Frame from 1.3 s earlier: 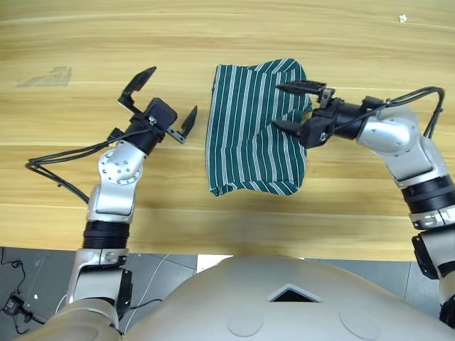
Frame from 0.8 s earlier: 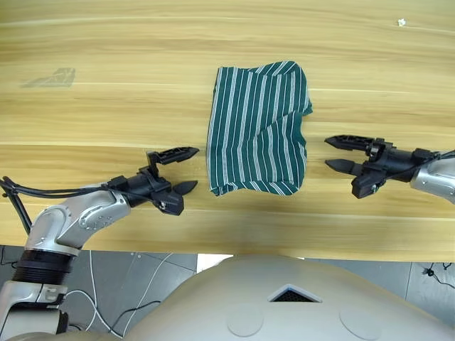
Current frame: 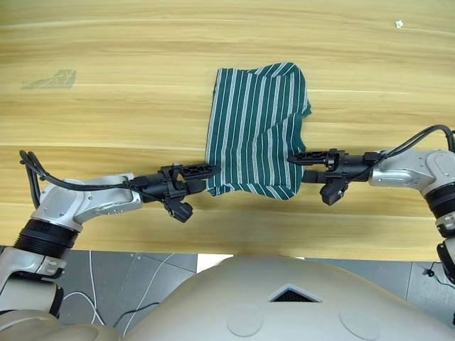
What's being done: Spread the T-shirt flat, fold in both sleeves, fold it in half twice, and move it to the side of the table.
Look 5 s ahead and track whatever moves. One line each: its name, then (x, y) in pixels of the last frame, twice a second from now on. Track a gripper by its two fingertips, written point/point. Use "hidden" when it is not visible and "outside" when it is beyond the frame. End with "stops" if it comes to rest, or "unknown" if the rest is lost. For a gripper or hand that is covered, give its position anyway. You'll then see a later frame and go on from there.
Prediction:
green striped T-shirt: (257, 131) (257, 134) (255, 138) (257, 144) (258, 142) (259, 129) (260, 120) (260, 119) (260, 118) (282, 110) (346, 103)
left gripper: (220, 169)/(215, 184) (219, 177)/(215, 184) (216, 185)/(213, 189) (206, 182)/(204, 187) (202, 154)/(201, 159) (204, 105)/(205, 113) (183, 73)/(199, 86) (135, 27)/(179, 44) (114, 10)/(171, 26) (129, 32)/(182, 45) (139, 56)/(189, 67)
right gripper: (287, 158)/(291, 175) (287, 175)/(291, 182) (287, 182)/(290, 185) (299, 175)/(302, 180) (305, 146)/(306, 152) (299, 101)/(301, 109) (285, 86)/(289, 101) (255, 81)/(260, 109) (243, 72)/(248, 107) (293, 59)/(287, 93) (389, 69)/(369, 97)

